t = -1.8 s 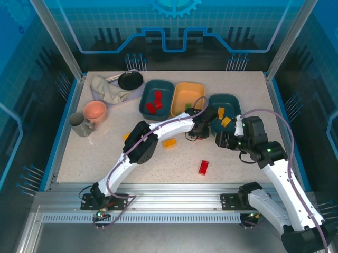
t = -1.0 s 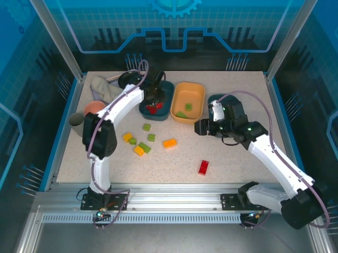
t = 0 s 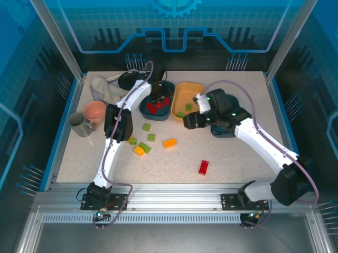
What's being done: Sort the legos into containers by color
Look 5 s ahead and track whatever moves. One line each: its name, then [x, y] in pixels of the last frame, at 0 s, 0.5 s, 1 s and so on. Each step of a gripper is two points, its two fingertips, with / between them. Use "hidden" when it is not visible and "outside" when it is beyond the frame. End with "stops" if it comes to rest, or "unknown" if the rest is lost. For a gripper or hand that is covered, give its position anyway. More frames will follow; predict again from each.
long orange lego brick: [170, 143] [170, 143] [170, 143] [171, 142] [206, 129] [220, 125] [218, 127] hidden hidden hidden [217, 128]
robot's left gripper: [160, 101]/[169, 97] [141, 108]/[152, 101] [128, 136]/[138, 127] [127, 140]/[137, 130] [142, 142]/[153, 134] [151, 136]/[163, 130] [138, 135]/[152, 130] [141, 129]/[152, 128] [144, 127]/[149, 127] [162, 111]/[168, 111] [182, 110]/[188, 109]
robot's right gripper: [185, 121]/[195, 119] [166, 147]/[176, 133] [169, 151]/[178, 136] [168, 144]/[172, 139] [201, 120]/[206, 118] [216, 126]/[221, 126] [212, 123]/[225, 124] [195, 120]/[208, 118] [192, 124]/[205, 123] [193, 116]/[205, 115] [199, 111]/[212, 113]

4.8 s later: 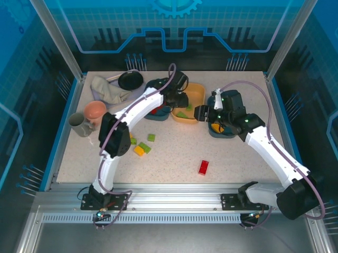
orange lego brick: [127, 138] [127, 138] [127, 138] [127, 138] hidden hidden hidden hidden hidden [231, 128] [230, 129]
robot's left gripper: [179, 105]/[184, 105] [184, 114]/[190, 113] [178, 113]/[188, 110] [113, 133]/[124, 122] [95, 159]/[106, 146] [91, 165]/[103, 153] [97, 161]/[109, 149] [143, 133]/[154, 126] [176, 127]/[188, 123] [183, 132]/[195, 132] [191, 149]/[204, 153]
robot's right gripper: [196, 111]/[209, 113] [200, 113]/[212, 115] [192, 117]/[205, 116] [144, 136]/[156, 127] [123, 142]/[136, 132] [124, 140]/[131, 135] [128, 135]/[133, 131] [195, 102]/[203, 102] [227, 123]/[234, 125] [227, 124]/[237, 129] [227, 111]/[238, 118]

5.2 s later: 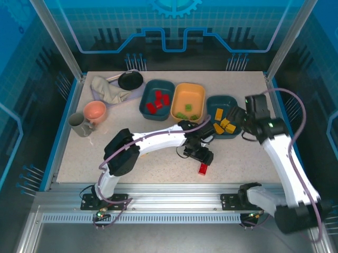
long red lego brick: [203, 168] [203, 168] [197, 152] hidden hidden [151, 97] stops
robot's left gripper: [194, 157]/[207, 163] [197, 165]/[207, 171] [198, 162]/[203, 165] [170, 111]/[175, 110] [151, 93]/[156, 93] [146, 95]/[153, 95] [144, 93]/[155, 91] [104, 122]/[115, 112] [91, 162]/[103, 149] [91, 164]/[103, 152] [109, 154]/[120, 144]
robot's right gripper: [232, 115]/[246, 123] [232, 134]/[246, 141] [228, 133]/[242, 138] [192, 123]/[203, 124] [168, 102]/[178, 103] [170, 105]/[180, 107] [169, 112]/[180, 111] [142, 141]/[151, 133] [130, 146]/[139, 137] [132, 145]/[135, 141] [143, 126]/[146, 124]

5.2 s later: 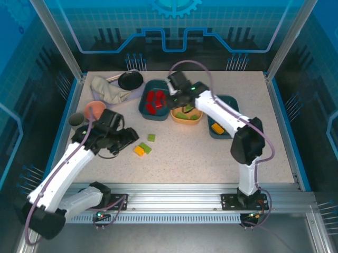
small green lego brick: [151, 138] [151, 138] [151, 138] [151, 138] [151, 138] [151, 138] hidden hidden hidden [180, 109] [180, 109]
robot's left gripper: [124, 146]/[135, 138] [151, 134]/[163, 129] [150, 135]/[164, 132] [143, 136]/[156, 134] [146, 139]/[155, 138] [149, 139]/[154, 138] [170, 111]/[175, 111] [181, 104]/[186, 104] [177, 107]/[187, 106] [152, 101]/[164, 94] [100, 161]/[110, 149]
robot's right gripper: [168, 104]/[172, 103] [187, 102]/[191, 102] [185, 99]/[190, 99] [186, 93]/[194, 93] [188, 128]/[197, 127] [190, 127]/[199, 126] [196, 109]/[204, 111] [200, 98]/[207, 104] [200, 99]/[207, 104] [171, 134]/[180, 129] [135, 158]/[142, 149]

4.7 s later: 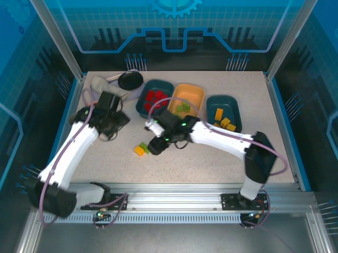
orange lego brick: [139, 151] hidden hidden hidden hidden hidden hidden [229, 109] [230, 111] stops
robot's left gripper: [114, 131]/[125, 121] [96, 169]/[107, 157] [95, 172]/[106, 160] [96, 170]/[107, 159] [97, 170]/[107, 159] [101, 167]/[111, 156] [136, 144]/[146, 136] [178, 113]/[189, 107] [181, 114]/[192, 109] [159, 121]/[170, 115] [110, 150]/[121, 139]
robot's right gripper: [151, 149]/[159, 140] [135, 159]/[141, 150] [137, 154]/[144, 146] [138, 155]/[142, 149] [134, 155]/[138, 149] [137, 151]/[140, 147] [183, 106]/[188, 105] [227, 107]/[233, 108] [225, 110]/[234, 111] [210, 99]/[221, 100] [146, 148]/[156, 137]

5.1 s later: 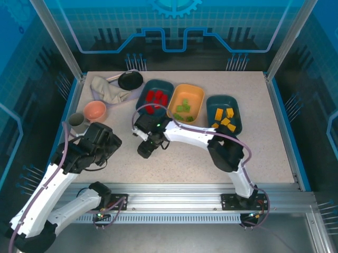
long green lego brick: hidden [146, 147] [147, 146] [151, 146] [160, 138] [175, 121] [190, 103] [193, 100] stops
robot's left gripper: [106, 153]/[117, 142] [100, 162]/[111, 151] [100, 162]/[111, 150] [101, 161]/[112, 149] [114, 152]/[125, 142] [148, 124]/[159, 116] [159, 114]/[170, 107] [151, 111]/[164, 103] [122, 123]/[141, 117] [108, 124]/[127, 122] [108, 120]/[125, 118]
robot's right gripper: [144, 153]/[154, 141] [143, 151]/[151, 141] [145, 149]/[150, 143] [148, 149]/[152, 144] [157, 133]/[160, 130] [188, 95]/[192, 94] [189, 98]/[197, 96] [192, 89]/[203, 88] [217, 113]/[237, 115] [224, 125]/[243, 124] [219, 120]/[237, 118]

